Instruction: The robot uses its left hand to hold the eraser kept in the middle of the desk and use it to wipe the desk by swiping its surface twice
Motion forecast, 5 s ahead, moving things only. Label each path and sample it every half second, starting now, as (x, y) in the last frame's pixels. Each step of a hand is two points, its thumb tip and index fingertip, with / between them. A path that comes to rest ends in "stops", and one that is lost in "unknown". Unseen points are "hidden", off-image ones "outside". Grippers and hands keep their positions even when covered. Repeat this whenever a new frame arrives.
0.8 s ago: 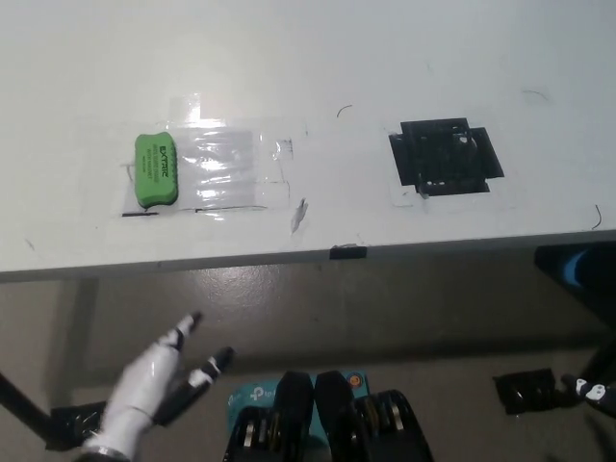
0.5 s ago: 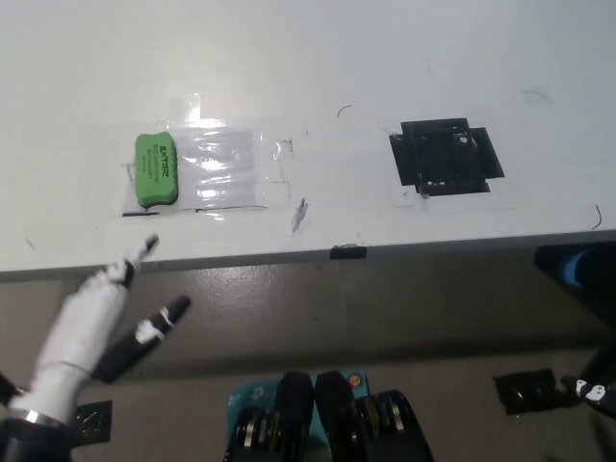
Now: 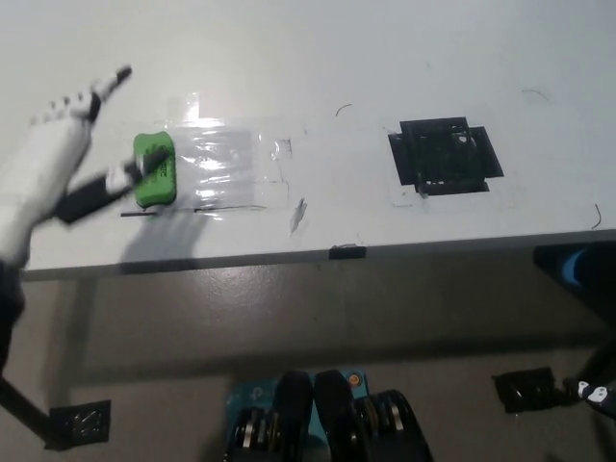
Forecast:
green eraser: (156, 169) (156, 169) (156, 169) (156, 169) (156, 169) (156, 169) (151, 171) (141, 172) (149, 184) (158, 191) (175, 188)
left hand: (167, 151)/(128, 69) (165, 74)/(115, 26) (197, 56)/(142, 22) (249, 115)/(199, 72) (236, 141)/(188, 95) (248, 162)/(202, 114) (254, 182)/(210, 133) (245, 187)/(202, 139) (250, 184)/(204, 144) (252, 184)/(206, 145) (271, 186)/(224, 146)
right hand: (566, 382)/(614, 335) (568, 385)/(614, 337) (569, 389)/(614, 341) (567, 393)/(614, 344) (565, 393)/(614, 344) (568, 395)/(614, 346) (572, 397)/(614, 348) (577, 399)/(614, 351) (586, 400)/(614, 352) (590, 400)/(614, 352) (581, 391)/(614, 341)

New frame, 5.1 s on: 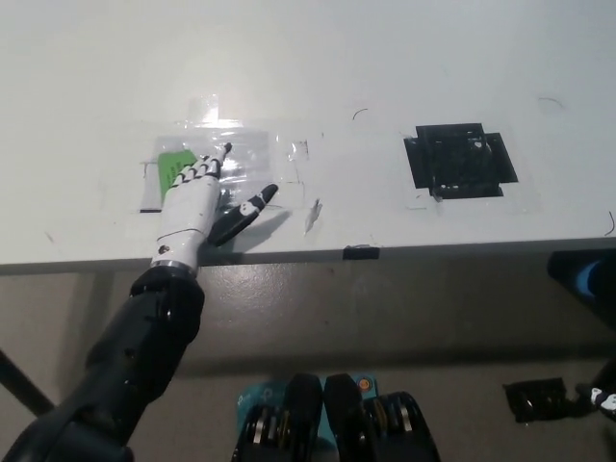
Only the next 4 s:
green eraser: (179, 188) (246, 180) (299, 188) (372, 203) (401, 207) (362, 194) (254, 179) (203, 184) (167, 187)
left hand: (275, 187)/(228, 146) (348, 203)/(304, 151) (405, 220)/(361, 163) (485, 253)/(442, 187) (512, 272)/(474, 199) (465, 252)/(428, 186) (355, 198)/(311, 148) (300, 196)/(258, 148) (265, 203)/(221, 153)
right hand: (578, 389)/(614, 339) (571, 381)/(614, 329) (546, 376)/(597, 324) (527, 366)/(583, 317) (520, 361)/(574, 317) (524, 368)/(578, 325) (533, 365)/(614, 321) (558, 367)/(614, 322) (573, 374)/(614, 328)

